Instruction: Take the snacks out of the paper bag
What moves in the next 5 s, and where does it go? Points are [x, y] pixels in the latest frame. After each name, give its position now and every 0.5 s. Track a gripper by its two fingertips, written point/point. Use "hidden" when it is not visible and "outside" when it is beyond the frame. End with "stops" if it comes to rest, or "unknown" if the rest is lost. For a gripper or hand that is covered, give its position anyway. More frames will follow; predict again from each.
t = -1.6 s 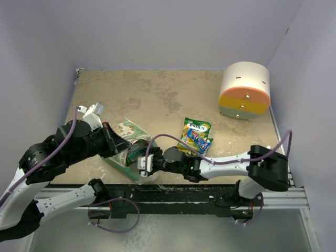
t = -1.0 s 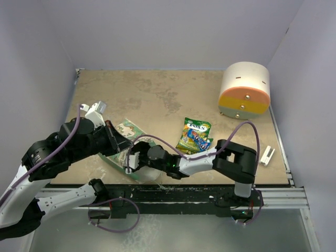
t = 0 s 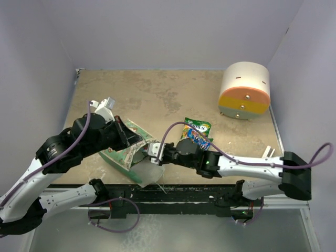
teal candy packet: [140, 154] [169, 143] [195, 128] hidden hidden hidden hidden [201, 112] stops
robot's left gripper: [141, 138]/[141, 138] [143, 135]/[143, 135] [144, 133]/[144, 133] [146, 133]/[146, 133] [141, 133]/[141, 133] [139, 133]/[139, 133] [136, 137]/[136, 137] [134, 140]/[134, 140] [131, 142]/[131, 142] [129, 145]/[129, 145] [129, 145]/[129, 145]
robot's right gripper: [149, 149]/[149, 147] [175, 151]/[176, 148] [200, 134]/[202, 132] [207, 118]/[210, 117] [193, 125]/[194, 123] [186, 130]/[190, 127] [180, 132]/[192, 122] [166, 148]/[172, 132] [149, 168]/[148, 156] [146, 163]/[144, 153] [141, 155]/[140, 148]

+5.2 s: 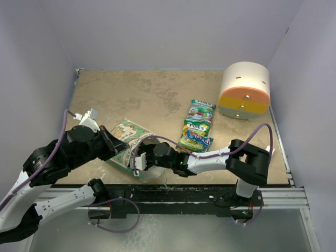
green and yellow candy packet: hidden hidden hidden [130, 164] [142, 166] [168, 150] [192, 108] [190, 121] stops
robot's left gripper: [129, 145]/[129, 145] [129, 145]/[129, 145] [130, 144]/[130, 144] [132, 138]/[132, 138] [131, 137]/[131, 137] [136, 135]/[136, 135] [139, 135]/[139, 135] [145, 134]/[145, 134] [146, 133]/[146, 133] [142, 135]/[142, 135] [141, 137]/[141, 137]
robot's right gripper: [138, 154]/[138, 148] [133, 156]/[132, 148] [129, 149]/[129, 148] [137, 155]/[137, 155] [147, 159]/[147, 159] [180, 143]/[180, 143] [204, 110]/[204, 110] [198, 121]/[198, 121] [196, 128]/[201, 124] [174, 136]/[180, 126] [156, 171]/[154, 159]

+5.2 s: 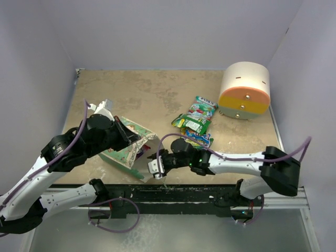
purple and pink candy packet: [136, 152] hidden [130, 154] [131, 157] [138, 159] [150, 151] [161, 134] [187, 103] hidden hidden hidden
robot's left gripper: [140, 137]/[140, 137] [137, 135]/[137, 135] [132, 137]/[132, 137] [131, 137]/[131, 137] [131, 137]/[131, 137] [133, 135]/[133, 135] [135, 135]/[135, 135] [138, 135]/[138, 135] [144, 137]/[144, 137] [143, 137]/[143, 137] [141, 140]/[141, 140]
robot's right gripper: [150, 168]/[147, 158] [139, 161]/[137, 152] [132, 149]/[132, 147] [135, 150]/[135, 150] [148, 153]/[148, 153] [167, 150]/[167, 150] [175, 136]/[175, 136] [197, 109]/[197, 109] [194, 107]/[194, 107] [193, 116]/[193, 116] [194, 121]/[196, 118]

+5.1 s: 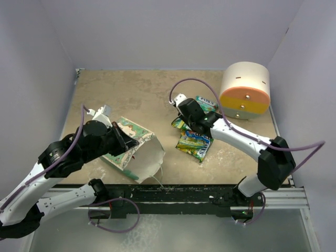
green patterned paper bag: [134, 150] [134, 150] [134, 150] [133, 150] [131, 149] [128, 144] [131, 148] stops
red snack packet: [129, 149] hidden hidden hidden hidden hidden hidden [140, 158] [163, 157] [182, 142] hidden
robot's left gripper: [138, 142]/[138, 142] [133, 149]/[133, 149] [130, 148]/[130, 148] [131, 148]/[131, 148] [135, 149]/[135, 149] [134, 150]/[134, 150] [131, 150]/[131, 150] [139, 145]/[139, 145] [143, 138]/[143, 138] [140, 136]/[140, 136] [140, 136]/[140, 136]
robot's right gripper: [193, 121]/[198, 116] [174, 139]/[180, 129] [155, 171]/[152, 158] [138, 167]/[134, 156] [131, 163]/[126, 151] [127, 145]/[127, 143] [133, 145]/[133, 145] [143, 162]/[143, 162] [168, 168]/[168, 168] [191, 134]/[191, 134] [194, 121]/[194, 121]

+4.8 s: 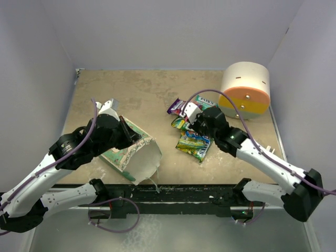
green patterned paper bag: [132, 151] [132, 151] [132, 151] [132, 151] [132, 150] [128, 151] [126, 151] [125, 150] [126, 147] [128, 140] [138, 138]
purple candy packet: hidden hidden hidden hidden hidden [121, 151] hidden hidden hidden hidden [138, 138]
robot's left gripper: [140, 136]/[140, 136] [141, 136]/[141, 136] [143, 137]/[143, 137] [140, 137]/[140, 137] [134, 145]/[134, 145] [119, 148]/[119, 148] [128, 141]/[128, 141] [134, 139]/[134, 139] [137, 142]/[137, 142] [138, 143]/[138, 143] [130, 146]/[130, 146]
robot's right gripper: [193, 121]/[193, 121] [192, 121]/[192, 121] [191, 121]/[191, 121] [192, 119]/[199, 113] [187, 134]/[193, 126] [159, 173]/[157, 160] [133, 167]/[132, 160] [125, 160]/[126, 151] [117, 159]/[119, 144] [119, 147]/[121, 141] [126, 144]/[126, 144]

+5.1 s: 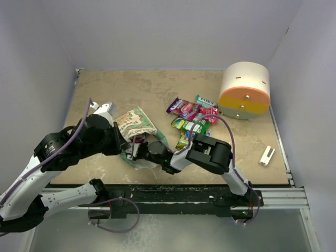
green patterned paper bag: [140, 138] [144, 142] [145, 142] [145, 142] [145, 141] [146, 142] [146, 144] [145, 147] [146, 148] [146, 148] [130, 144]
purple candy packet: [138, 138] [142, 138] hidden hidden hidden hidden [140, 151] [141, 153] [144, 155] [153, 154] [150, 153]
robot's left gripper: [130, 146]/[130, 146] [133, 142]/[133, 142] [139, 140]/[139, 140] [139, 141]/[139, 141] [141, 143]/[141, 143] [141, 143]/[141, 143] [139, 136]/[139, 136] [137, 132]/[137, 132] [139, 130]/[139, 130] [140, 130]/[140, 130] [125, 138]/[125, 138]
robot's right gripper: [127, 144]/[127, 144] [131, 146]/[131, 146] [138, 147]/[138, 147] [136, 158]/[138, 145] [133, 155]/[137, 142] [135, 146]/[135, 146] [141, 152]/[141, 152] [146, 153]/[146, 153] [151, 152]/[151, 152] [158, 149]/[158, 149] [159, 145]/[159, 145]

